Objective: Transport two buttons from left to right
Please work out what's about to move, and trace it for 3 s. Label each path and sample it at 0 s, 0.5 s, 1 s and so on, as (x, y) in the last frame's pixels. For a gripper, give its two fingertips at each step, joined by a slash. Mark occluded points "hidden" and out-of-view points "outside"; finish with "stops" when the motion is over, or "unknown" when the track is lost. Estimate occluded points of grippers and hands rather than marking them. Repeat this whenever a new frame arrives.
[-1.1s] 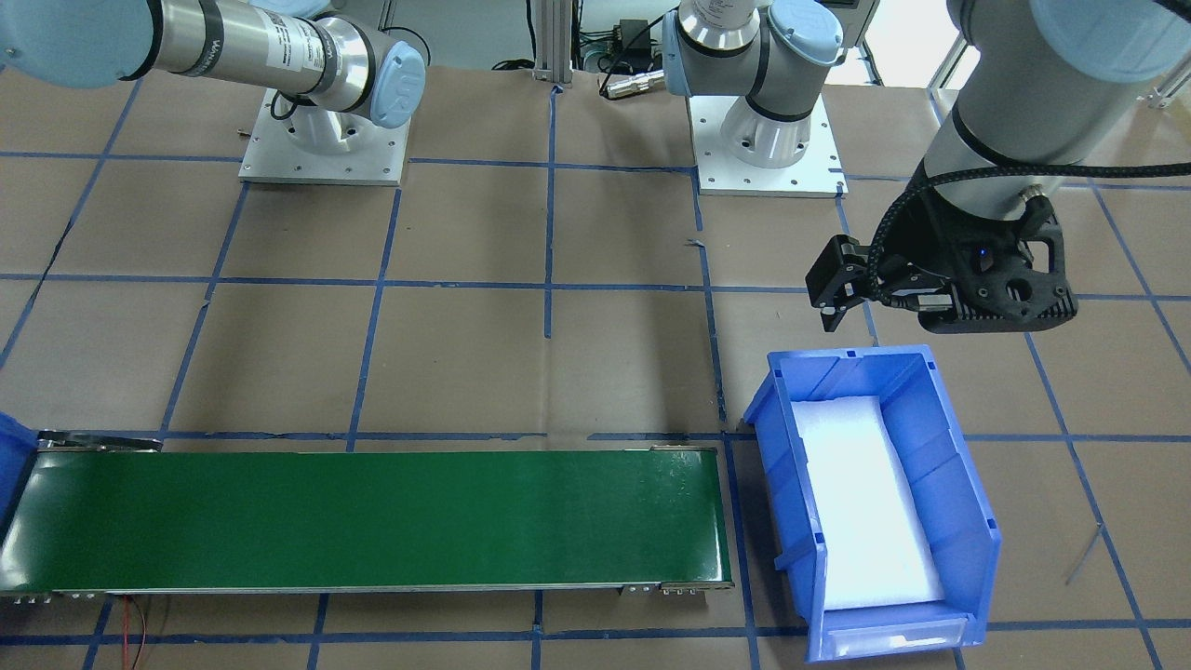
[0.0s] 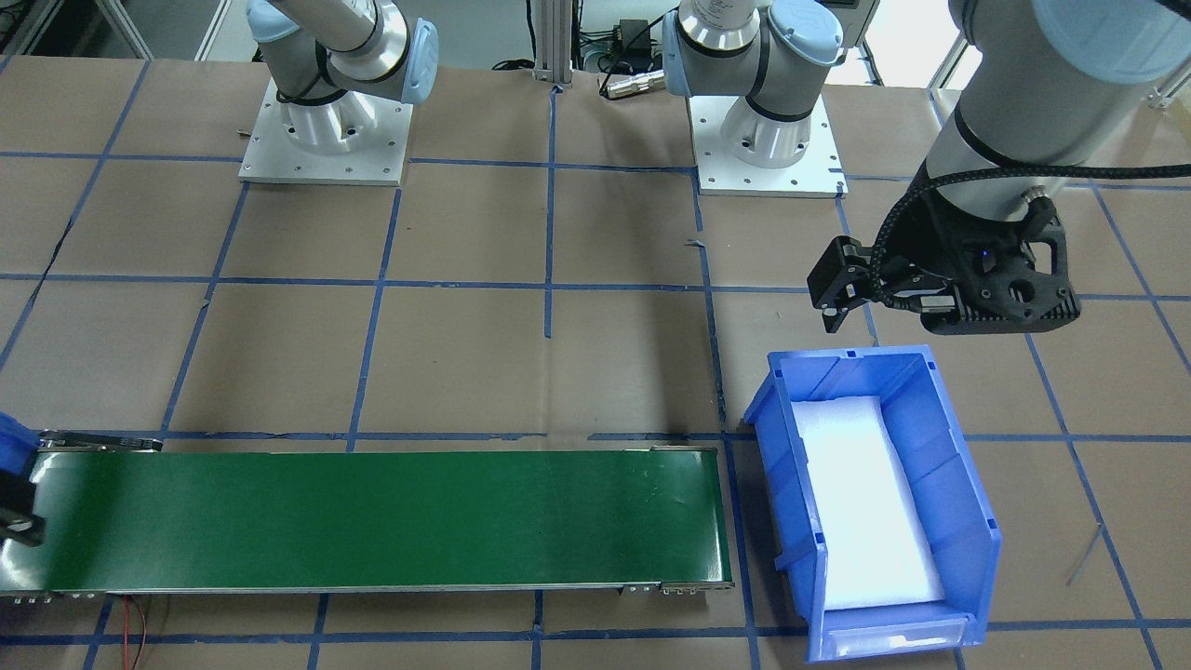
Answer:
robot's right gripper: (26, 536)/outside (210, 418)/(104, 440) (297, 342)/(199, 364) (331, 326)/(229, 342) (340, 328)/(239, 332) (351, 326)/(252, 327) (351, 326)/(253, 328)

